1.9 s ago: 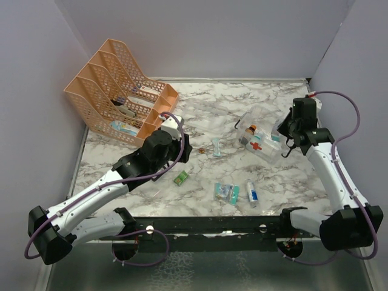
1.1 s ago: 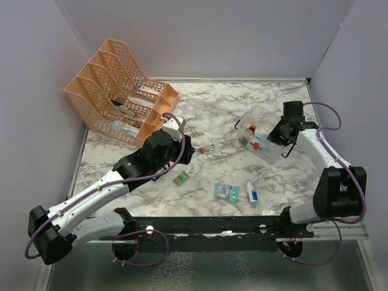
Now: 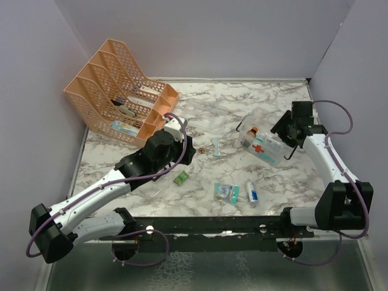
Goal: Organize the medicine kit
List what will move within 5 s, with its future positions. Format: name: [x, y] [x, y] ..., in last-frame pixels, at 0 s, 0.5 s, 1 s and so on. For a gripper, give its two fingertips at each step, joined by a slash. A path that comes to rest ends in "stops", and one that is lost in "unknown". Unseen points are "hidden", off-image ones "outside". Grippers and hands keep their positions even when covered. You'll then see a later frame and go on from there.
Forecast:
clear packet with teal edges: [226, 193] [226, 193] [226, 193] [226, 193] [226, 193] [225, 193] [222, 190] [222, 187] [222, 186] [221, 184] [220, 169]
robot's left gripper: [182, 145]/[195, 150] [187, 150]/[204, 157] [201, 175]/[212, 178] [196, 167]/[206, 170] [185, 151]/[197, 153] [181, 140]/[195, 142] [175, 138]/[189, 140] [171, 137]/[185, 139] stops
robot's right gripper: [274, 132]/[284, 140] [268, 124]/[280, 129] [236, 144]/[246, 145] [225, 177]/[237, 176] [223, 187]/[235, 184] [221, 187]/[233, 183] [220, 184]/[232, 182] [220, 177]/[233, 174] [220, 180]/[230, 177] [221, 177]/[224, 176] [227, 152]/[230, 152]

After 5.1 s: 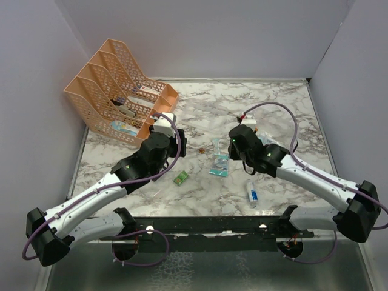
clear packet with teal edges: [219, 165] [219, 166] [219, 164] [219, 162] [241, 140] [275, 128] [273, 139] [271, 145] stops
robot's right gripper: [229, 148]/[233, 148] [221, 160]/[232, 160] [223, 161]/[230, 162] [223, 159]/[225, 160] [242, 135]/[244, 135] [288, 122]/[290, 123] [280, 135]/[282, 136] [277, 144]/[279, 145] [273, 146]/[277, 147] [272, 139]/[279, 142] [264, 139]/[274, 142]

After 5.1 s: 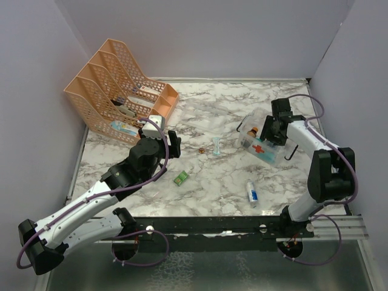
clear first-aid box with red cross: [266, 138] [266, 138] [266, 138] [266, 138] [266, 138] [266, 138] [266, 138] [267, 138] [267, 138] [260, 138] [259, 142]
clear packet with teal edges: [268, 145] [268, 145] [268, 145] [268, 145] [268, 145] [268, 145] [268, 145] [269, 146] [269, 146] [260, 147] hidden
brown bottle with orange cap: [250, 135] [250, 135] [250, 135] [250, 135] [250, 135] [250, 135] [250, 135] [253, 138] [253, 138] [243, 137] [243, 139]
robot's left gripper: [163, 136]/[180, 138] [163, 136]/[180, 138] [167, 138]/[185, 141] [168, 138]/[186, 142] stops
robot's right gripper: [264, 140]/[275, 144] [265, 144]/[275, 147] [266, 131]/[279, 135] [256, 138]/[273, 142] [252, 157]/[268, 162] [253, 167]/[267, 175] [247, 177]/[259, 183] [243, 182]/[252, 185] [242, 182]/[253, 185] [236, 183]/[248, 184] [236, 176]/[251, 177]

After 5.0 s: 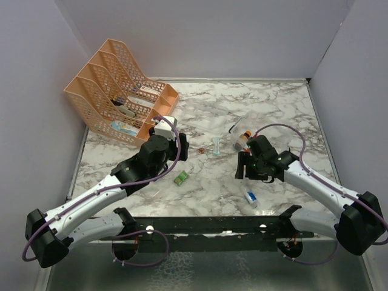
white tube with blue label: [250, 195] [250, 195] [243, 188] [231, 176] [247, 134] [268, 122] [268, 128] [262, 130] [260, 134] [258, 138] [258, 139]
robot's right gripper: [236, 176]/[251, 177] [235, 187]/[251, 187] [238, 193]/[248, 192] [226, 171]/[231, 170] [239, 112]/[244, 111] [264, 113]/[268, 112] [258, 121]/[262, 118] [255, 123]/[258, 121] [252, 127]/[260, 122] [251, 122]/[258, 120] [238, 122]/[246, 120]

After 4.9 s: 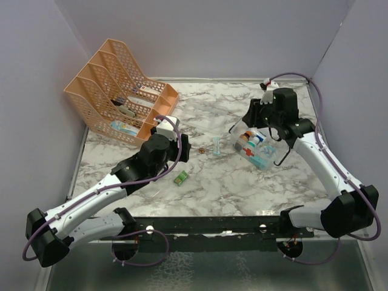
slim light-blue sachet: [216, 147] [216, 147] [216, 147] [216, 147] [216, 149] [216, 151] [216, 152] [216, 152] [216, 146] [212, 135] hidden
robot's left gripper: [172, 140]/[190, 145] [169, 138]/[187, 142] [164, 135]/[183, 139] stops
robot's right gripper: [243, 119]/[251, 118] [210, 128]/[220, 126] [200, 115]/[210, 115] [199, 125]/[209, 124] [195, 131]/[204, 130] [197, 136]/[206, 134] [209, 142]/[216, 141] [214, 152]/[218, 150] [215, 148]/[217, 148] [210, 128]/[212, 129] [214, 126]/[215, 127]

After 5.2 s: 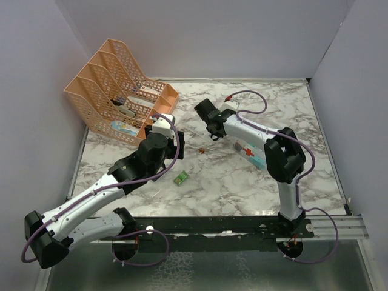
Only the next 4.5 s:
robot's left gripper: [165, 137]/[184, 141] [165, 137]/[184, 141] [166, 138]/[185, 142] [173, 138]/[186, 139] [170, 134]/[177, 135] [171, 136]/[175, 136] [173, 137]/[174, 137] [179, 131]/[179, 131] [206, 128]/[206, 128] [215, 124]/[215, 124]
robot's right gripper: [217, 129]/[218, 130] [216, 129]/[221, 132] [206, 126]/[213, 128] [218, 144]/[224, 145] [219, 152]/[225, 153] [219, 155]/[224, 155] [218, 154]/[222, 155] [218, 154]/[223, 154] [223, 147]/[227, 148] [229, 148]/[234, 149]

